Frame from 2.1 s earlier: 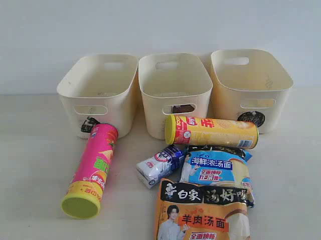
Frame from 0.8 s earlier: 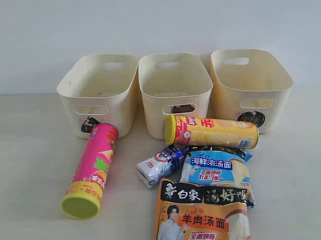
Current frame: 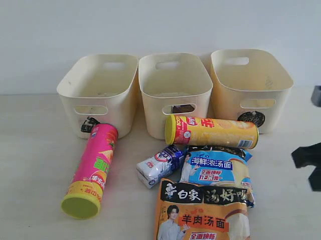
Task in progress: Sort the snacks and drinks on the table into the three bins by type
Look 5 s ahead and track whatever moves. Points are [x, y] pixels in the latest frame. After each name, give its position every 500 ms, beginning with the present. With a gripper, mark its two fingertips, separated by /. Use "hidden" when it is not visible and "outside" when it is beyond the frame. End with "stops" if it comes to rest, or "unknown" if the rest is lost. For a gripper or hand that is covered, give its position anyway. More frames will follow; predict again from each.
orange noodle packet: [203, 216] [203, 216] [203, 216] [202, 216] [198, 217] [196, 195] [191, 115] [233, 42] [276, 17] [271, 43] [261, 63]
robot's right gripper: [314, 183]/[314, 183] [258, 193]/[258, 193] [234, 201]/[269, 215] [206, 229]/[241, 238] [205, 231]/[224, 237] [207, 199]/[220, 201] [199, 114]/[212, 115] [235, 21]/[252, 19] [287, 4]/[304, 4] [266, 47]/[281, 47] [253, 46]/[290, 47]

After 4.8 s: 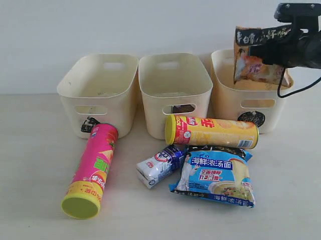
orange noodle packet: [262, 56] [260, 73] [257, 89] stops
blue noodle packet: [215, 175] [215, 175] [215, 175] [215, 175] [215, 175] [215, 175] [215, 175] [213, 174] [213, 172] [216, 172] [219, 167]
robot's right gripper: [260, 54]/[279, 54] [274, 9]/[289, 10] [248, 71]/[248, 71] [253, 141]/[253, 141] [270, 160]/[270, 160] [251, 163]/[275, 194] [223, 172]/[250, 202] [220, 171]/[239, 198] [220, 179]/[232, 191] [219, 182]/[230, 192] [226, 159]/[230, 161]

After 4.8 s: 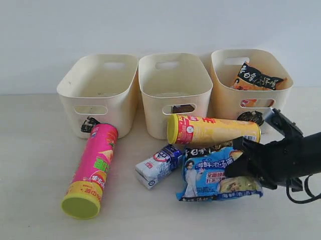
blue noodle packet: [218, 172] [221, 160] [217, 137] [209, 111] [220, 64] [257, 24] [269, 38] [258, 67] [248, 84] stops
yellow chip can: [214, 131] [215, 127] [217, 131] [219, 136] stops
robot's right gripper: [224, 172]/[234, 179] [228, 151]/[232, 154] [229, 129]/[232, 131] [218, 104]/[221, 106] [216, 74]/[219, 77] outside [270, 37]/[275, 37] [255, 61]/[269, 61] [265, 26]/[280, 26] [273, 15]/[273, 15] [307, 56]/[307, 56]

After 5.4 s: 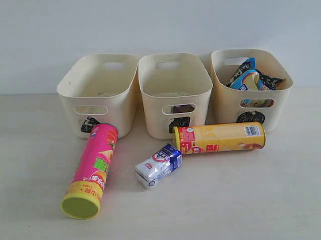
pink chip can: [93, 169] [93, 169] [93, 169] [93, 169] [93, 169] [93, 169] [93, 169] [94, 170] [96, 174] [92, 172] [84, 126]
robot's left gripper: outside outside outside outside outside outside [28, 135]/[68, 134] [69, 126]/[105, 124] [82, 163]/[111, 162] [83, 187]/[112, 183] [70, 132]/[101, 128]

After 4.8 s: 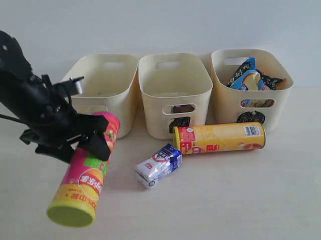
pink chip can: [87, 167] [80, 68] [83, 10] [91, 47] [106, 90] [109, 99] stops
robot's left gripper: [77, 161]/[107, 157] [64, 46]/[95, 39] outside [81, 47]/[106, 46] [80, 46]/[112, 45] [81, 9]/[83, 9] outside [73, 68]/[74, 68] [139, 145]/[146, 152] [145, 136]/[172, 162] [151, 150]/[177, 174]

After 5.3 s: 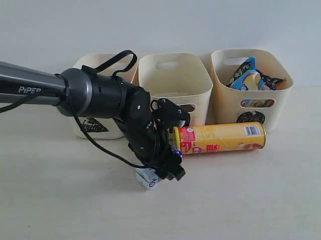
blue and white milk carton: [159, 166] [163, 128] [179, 46] [191, 29] [182, 69] [177, 107] [177, 107] [177, 107] [177, 107] hidden hidden
robot's left gripper: [154, 158]/[175, 178] [157, 127]/[171, 138] [173, 23]/[193, 31] [180, 27]/[198, 31] [178, 64]/[196, 69] [177, 46]/[195, 51] [173, 45]/[175, 45] [234, 92]/[236, 94] [234, 120]/[242, 143] [233, 122]/[241, 159] [221, 114]/[232, 146]

